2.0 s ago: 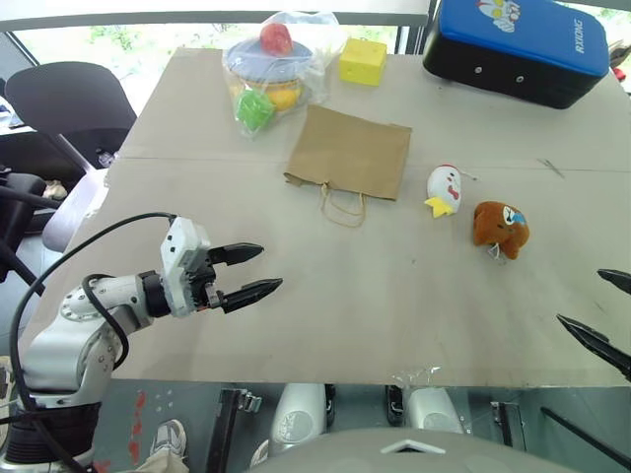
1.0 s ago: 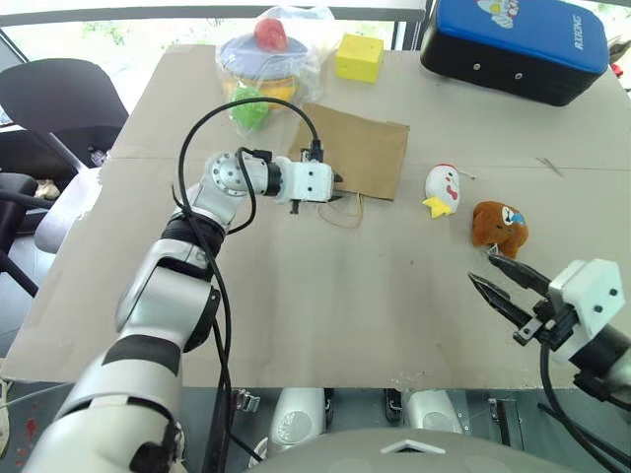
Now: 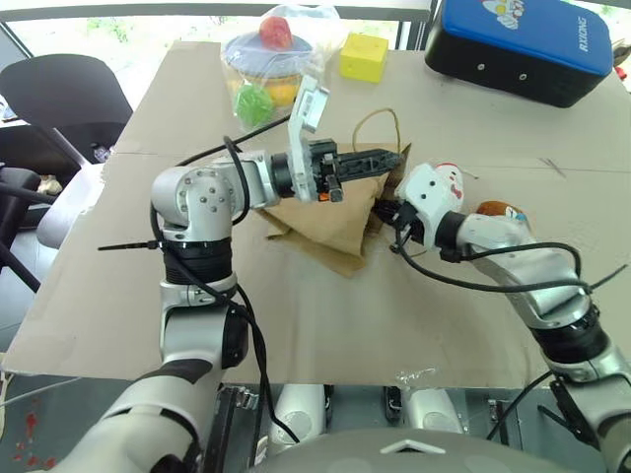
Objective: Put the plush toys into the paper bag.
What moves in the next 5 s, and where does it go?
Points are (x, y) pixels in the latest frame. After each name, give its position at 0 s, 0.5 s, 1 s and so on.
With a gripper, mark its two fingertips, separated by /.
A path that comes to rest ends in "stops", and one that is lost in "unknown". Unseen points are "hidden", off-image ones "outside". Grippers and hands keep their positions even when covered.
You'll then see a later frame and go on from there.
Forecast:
brown paper bag: (333, 209) (317, 239) (302, 236) (306, 220) (307, 217) (309, 213) (314, 211) (314, 211) (314, 213) (311, 218) (313, 220)
white plush toy with red hat and yellow star: (443, 190) (443, 190) (443, 190) (443, 190) (443, 190) (443, 190) (443, 177) (424, 149) (371, 182) (347, 214) (348, 221)
left gripper: (401, 157)/(401, 161) (384, 177)/(384, 181) (378, 175)/(378, 179) (358, 148)/(358, 152) (332, 147)/(332, 151) (330, 144)/(330, 148) (335, 140)/(335, 144) (337, 140)/(337, 144) (342, 137)/(342, 141) (345, 156)/(345, 159) (341, 141)/(342, 145)
right gripper: (371, 202)/(369, 207) (345, 225)/(343, 231) (319, 248)/(318, 257) (311, 246)/(309, 261) (333, 235)/(332, 241) (414, 149)/(382, 177) (446, 161)/(425, 180) (433, 153)/(412, 167) (378, 180)/(363, 202) (351, 201)/(342, 237) (419, 166)/(392, 202)

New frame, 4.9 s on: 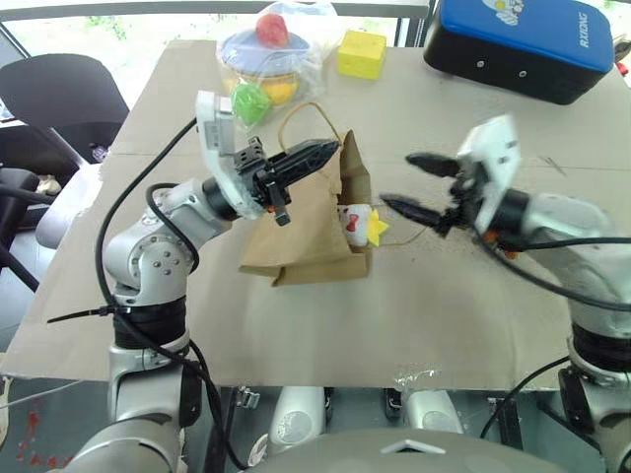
brown paper bag: (312, 219) (323, 225) (322, 225) (308, 233) (282, 258) (276, 261) (290, 255) (330, 232) (340, 240) (334, 246) (337, 253)
white plush toy with red hat and yellow star: (346, 223) (362, 214) (360, 212) hidden hidden hidden hidden (370, 212) hidden hidden hidden
brown plush toy: (500, 228) (494, 222) (467, 175) (354, 209) (337, 222) (358, 210) (375, 198) (384, 177) (420, 176) (374, 213) (373, 246)
left gripper: (338, 142)/(339, 146) (359, 137)/(360, 141) (356, 139)/(357, 143) (363, 141)/(363, 145) (357, 165)/(358, 169) (339, 180)/(339, 184) (339, 167)/(339, 171) (336, 120)/(337, 124) (337, 163)/(338, 168) (333, 185)/(334, 189) (328, 197)/(328, 201)
right gripper: (405, 158)/(379, 196) (497, 212)/(475, 232) (475, 166)/(469, 175) (348, 194)/(344, 211) (324, 211)/(324, 234) (378, 199)/(367, 235) (377, 188)/(361, 211) (390, 170)/(379, 183) (425, 166)/(415, 179) (375, 207)/(370, 226) (361, 211)/(370, 266)

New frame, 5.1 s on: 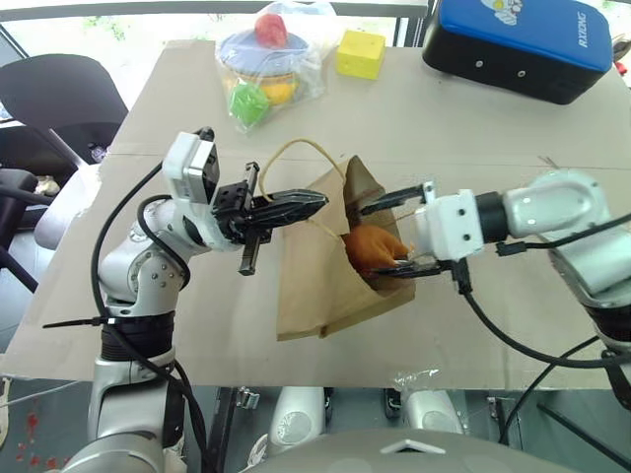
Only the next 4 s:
brown paper bag: (337, 254) (336, 252) (336, 252) (363, 175) (371, 189) (376, 196) (379, 196) (380, 194) (390, 193)
white plush toy with red hat and yellow star: hidden (345, 274) (345, 274) hidden hidden (372, 228) (373, 225) hidden hidden
brown plush toy: (374, 250) (371, 248) (371, 248) (374, 181) (383, 178) (388, 191) (391, 192) hidden hidden
left gripper: (327, 198)/(327, 202) (325, 201)/(325, 205) (324, 200)/(324, 204) (327, 154)/(327, 158) (343, 105)/(343, 109) (322, 108)/(330, 133) (312, 185)/(318, 218) (324, 199)/(346, 233) (349, 191)/(361, 201)
right gripper: (360, 211)/(372, 271) (484, 167)/(448, 197) (434, 206)/(429, 212) (455, 154)/(451, 160) (445, 117)/(442, 123) (476, 161)/(453, 194) (415, 222)/(407, 237) (362, 226)/(360, 234) (393, 239)/(391, 246)

